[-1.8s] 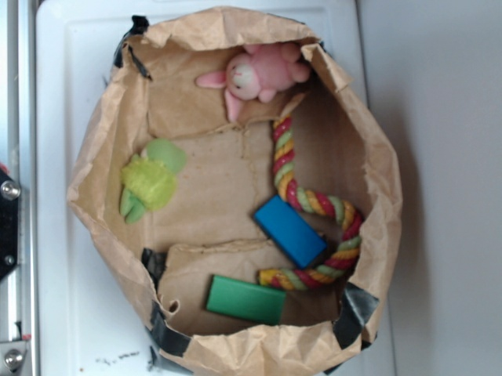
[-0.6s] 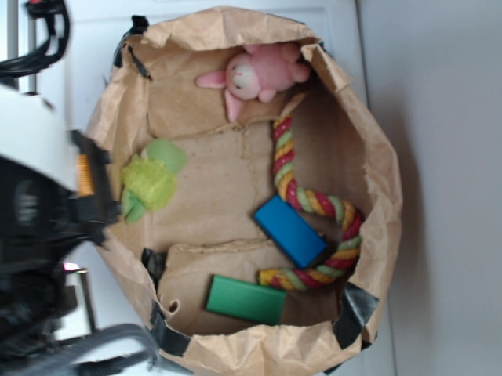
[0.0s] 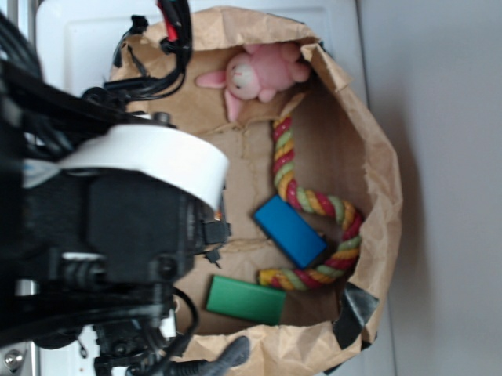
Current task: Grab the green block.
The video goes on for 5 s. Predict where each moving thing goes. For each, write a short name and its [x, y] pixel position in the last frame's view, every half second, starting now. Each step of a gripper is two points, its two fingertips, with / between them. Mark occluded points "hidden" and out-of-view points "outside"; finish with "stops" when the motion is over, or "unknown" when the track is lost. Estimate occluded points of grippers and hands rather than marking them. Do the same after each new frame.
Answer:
robot gripper: [165, 317]/[157, 121] [195, 304]/[189, 119] [217, 290]/[212, 119] [226, 273]/[220, 124] [221, 270]/[213, 141] [223, 293]/[217, 163] [218, 308]/[214, 178] [214, 310]/[210, 181] [239, 299]/[235, 176] [264, 289]/[260, 174] [271, 285]/[267, 172]

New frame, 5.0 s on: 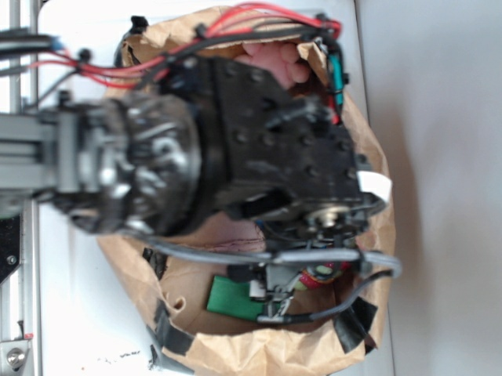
robot gripper: [271, 285]/[267, 172] [257, 290]/[253, 174] [227, 307]/[226, 181] [208, 322]/[212, 199] [218, 329]/[220, 215] [220, 330]/[221, 219] [223, 330]/[223, 222] [223, 333]/[220, 227] [227, 333]/[220, 231] [234, 332]/[232, 252] [236, 330]/[235, 260]

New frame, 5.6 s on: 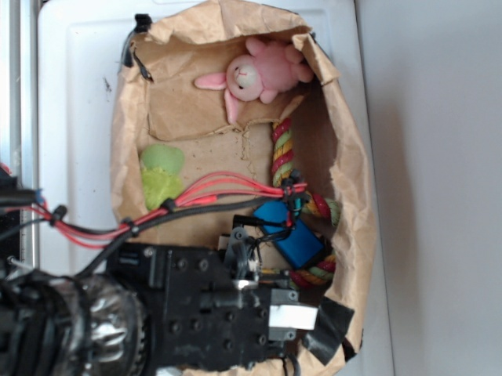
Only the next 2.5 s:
green block: hidden hidden hidden hidden [268, 210] [237, 182]
robot gripper: [238, 327]/[238, 270] [230, 325]/[232, 276] [282, 274]/[282, 231] [277, 245]/[277, 198] [255, 234]/[255, 185] [219, 209]/[219, 155]

